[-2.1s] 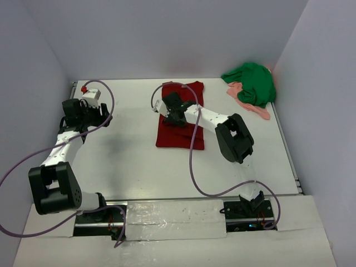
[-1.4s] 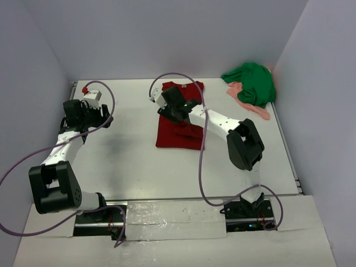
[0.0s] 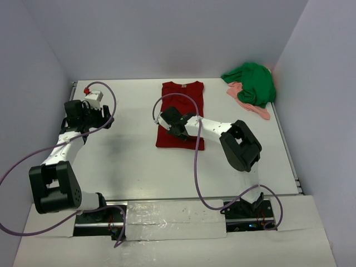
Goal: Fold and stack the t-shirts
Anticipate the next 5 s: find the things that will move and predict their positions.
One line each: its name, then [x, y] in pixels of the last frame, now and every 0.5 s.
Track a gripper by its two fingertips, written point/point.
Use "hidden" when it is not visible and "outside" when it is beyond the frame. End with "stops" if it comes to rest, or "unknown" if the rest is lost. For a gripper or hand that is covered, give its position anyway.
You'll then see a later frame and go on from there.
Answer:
red t-shirt: [181, 116] [181, 116] [184, 114] [185, 114] [185, 114] [185, 114] [185, 115] [183, 120] [180, 135] [177, 145] [176, 135]
robot's right gripper: [186, 134]/[186, 134] [193, 127]/[193, 127] [203, 115]/[204, 114] [208, 109]/[215, 105] [190, 121]/[196, 114] [193, 148]/[194, 141] [189, 143]/[189, 141] [187, 145]/[187, 145] [179, 180]/[179, 180] [179, 157]/[179, 157] [177, 124]/[177, 124]

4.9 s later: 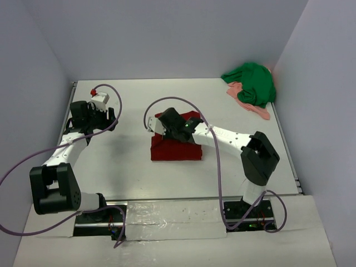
red t-shirt: [176, 137] [176, 131] [176, 124] [175, 118] [167, 138] [166, 136] [165, 130] stops
robot's left gripper: [107, 118]/[118, 121] [108, 118]/[118, 121] [107, 117]/[118, 120] [107, 116]/[118, 119] [107, 115]/[118, 119] [111, 120]/[121, 123] [113, 121]/[123, 125] [116, 121]/[126, 125] [134, 135]/[141, 140] [143, 140]/[149, 145] [143, 143]/[150, 147]
robot's right gripper: [178, 131]/[178, 131] [175, 116]/[175, 116] [177, 102]/[177, 102] [170, 113]/[170, 113] [174, 130]/[174, 130] [167, 109]/[167, 109] [170, 110]/[172, 104] [165, 117]/[169, 109] [161, 128]/[165, 119] [177, 124]/[179, 121] [179, 125]/[181, 123]

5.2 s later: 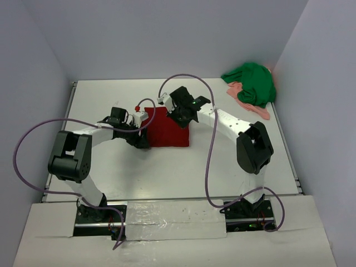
red t-shirt: [166, 127] [166, 127] [165, 128] [163, 128] [161, 129] [159, 129] [158, 130] [155, 129] stops
robot's left gripper: [143, 143]/[149, 147] [144, 141]/[150, 145] [142, 142]/[147, 145] [135, 145]/[137, 146] [137, 144]/[137, 144] [138, 144]/[138, 144] [137, 147]/[137, 147] [130, 148]/[137, 154] [125, 119]/[135, 127] [141, 117]/[141, 117] [161, 128]/[161, 128]
robot's right gripper: [179, 126]/[179, 125] [176, 143]/[176, 143] [181, 148]/[181, 148] [184, 147]/[184, 147] [177, 144]/[177, 144] [164, 145]/[164, 145] [172, 148]/[172, 148] [175, 147]/[175, 147] [181, 145]/[182, 144] [208, 117]/[208, 117] [218, 114]/[218, 114]

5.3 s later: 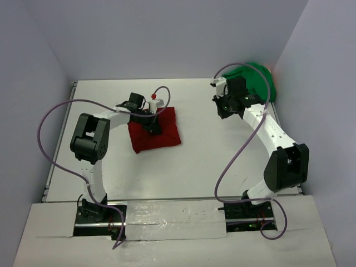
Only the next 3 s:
red t-shirt: [155, 129] [143, 116] [116, 105] [96, 98] [96, 98] stops
robot's left gripper: [161, 133]/[161, 133] [149, 116]/[149, 116] [109, 103]/[109, 103] [101, 93]/[101, 93] [78, 94]/[78, 94] [97, 83]/[97, 83] [107, 114]/[107, 114]
robot's right gripper: [219, 114]/[219, 114] [227, 107]/[227, 107] [232, 103]/[232, 103] [232, 103]/[232, 103] [234, 105]/[234, 105] [231, 107]/[231, 107] [229, 108]/[229, 108]

